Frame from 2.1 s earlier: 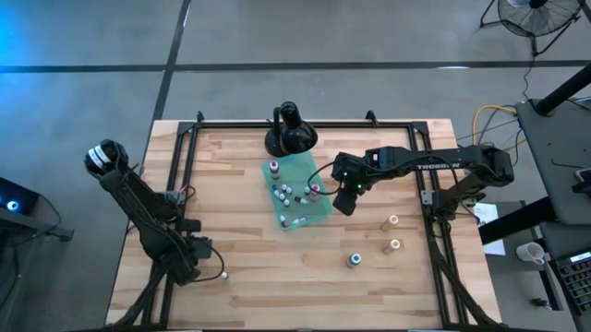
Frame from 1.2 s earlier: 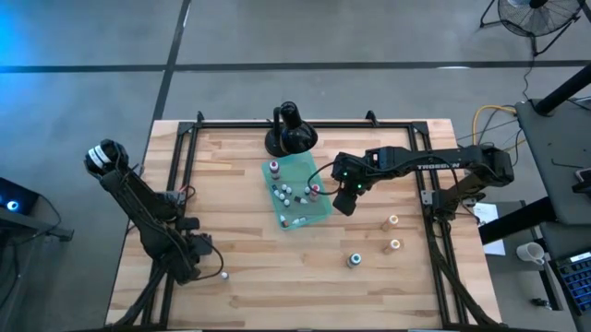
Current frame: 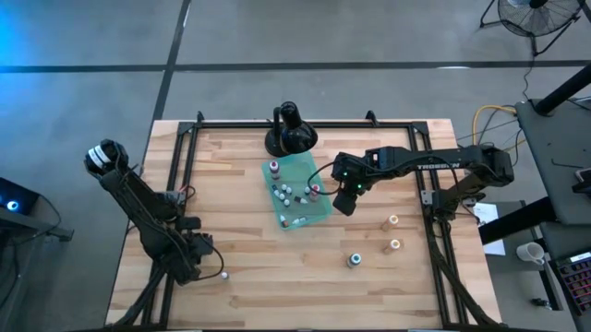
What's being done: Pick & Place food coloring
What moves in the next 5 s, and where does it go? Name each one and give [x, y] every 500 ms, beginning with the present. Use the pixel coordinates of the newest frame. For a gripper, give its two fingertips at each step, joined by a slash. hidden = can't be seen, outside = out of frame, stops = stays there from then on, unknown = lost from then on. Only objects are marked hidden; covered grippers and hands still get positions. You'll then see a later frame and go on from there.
robot's left gripper: [203, 249]/[203, 256] [203, 249]/[203, 256] [203, 251]/[203, 254] [216, 234]/[216, 236] [257, 185]/[257, 187] [283, 177]/[283, 178] [280, 171]/[280, 173] [281, 178]/[281, 179] [283, 177]/[283, 180] [284, 174]/[284, 178] [271, 173]/[271, 177]
robot's right gripper: [339, 199]/[342, 193] [339, 199]/[342, 193] [339, 199]/[342, 193] [339, 195]/[342, 190] [345, 193]/[349, 189] [346, 193]/[349, 189] [349, 194]/[352, 190] stops

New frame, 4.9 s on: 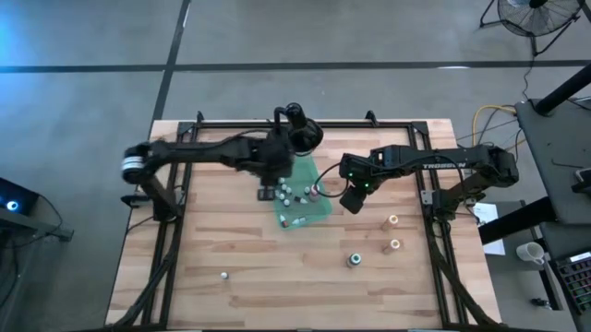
robot's left gripper: [279, 171]/[279, 175] [240, 212]/[239, 217] [223, 272]/[220, 277] [225, 276]/[223, 281] [226, 278]/[224, 282] [225, 278]/[223, 282] [226, 275]/[225, 276] [233, 239]/[233, 240] [274, 184]/[274, 185] [295, 184]/[295, 186] [294, 199]/[293, 200]

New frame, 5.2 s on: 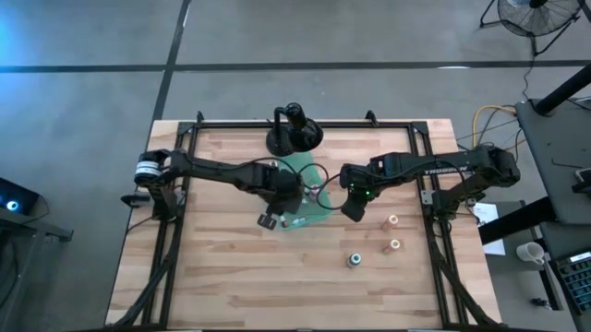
robot's left gripper: [288, 205]/[287, 207] [287, 210]/[286, 211] [284, 210]/[284, 212] [286, 208]/[283, 214] [286, 194]/[283, 201] [273, 177]/[272, 185] [253, 189]/[254, 197] [242, 213]/[242, 221] [248, 210]/[249, 218] [244, 198]/[245, 206] [244, 194]/[245, 202]
robot's right gripper: [352, 201]/[354, 199] [352, 199]/[353, 196] [350, 199]/[352, 196] [349, 200]/[352, 195] [351, 201]/[355, 194] [349, 215]/[352, 210] [353, 237]/[355, 233] [355, 264]/[356, 260] [339, 253]/[339, 250] [360, 248]/[362, 239] [372, 262]/[370, 244]

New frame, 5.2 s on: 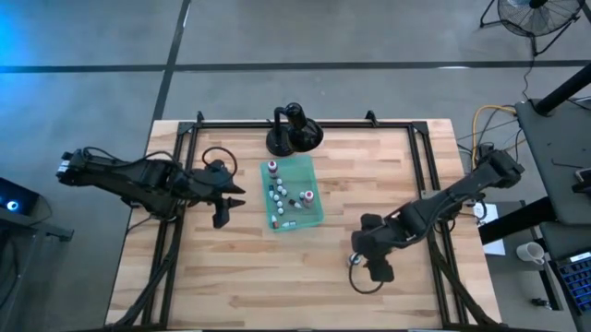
robot's right gripper: [366, 265]/[364, 247] [360, 268]/[357, 251] [360, 266]/[357, 250] [356, 264]/[353, 250] [356, 263]/[354, 254] [351, 254]/[350, 247] [342, 209]/[344, 203] [314, 165]/[318, 161] [294, 175]/[298, 170] [291, 180]/[294, 175] [292, 182]/[298, 174]

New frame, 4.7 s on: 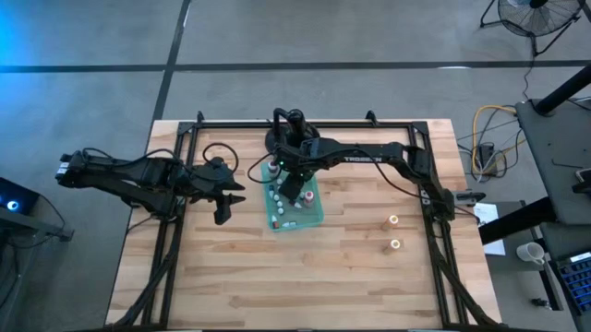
robot's left gripper: [244, 188]/[246, 196] [244, 188]/[246, 196] [244, 188]/[246, 196] [244, 188]/[246, 196] [244, 188]/[246, 196] [244, 184]/[246, 192] [243, 178]/[246, 185] stops
robot's right gripper: [294, 181]/[297, 176] [291, 181]/[297, 171] [332, 188]/[336, 176] [379, 215]/[384, 204] [397, 225]/[399, 212] [398, 225]/[398, 212] [395, 228]/[394, 215] [394, 228]/[394, 216] [393, 224]/[393, 217] [383, 217]/[384, 211] [354, 193]/[357, 188]

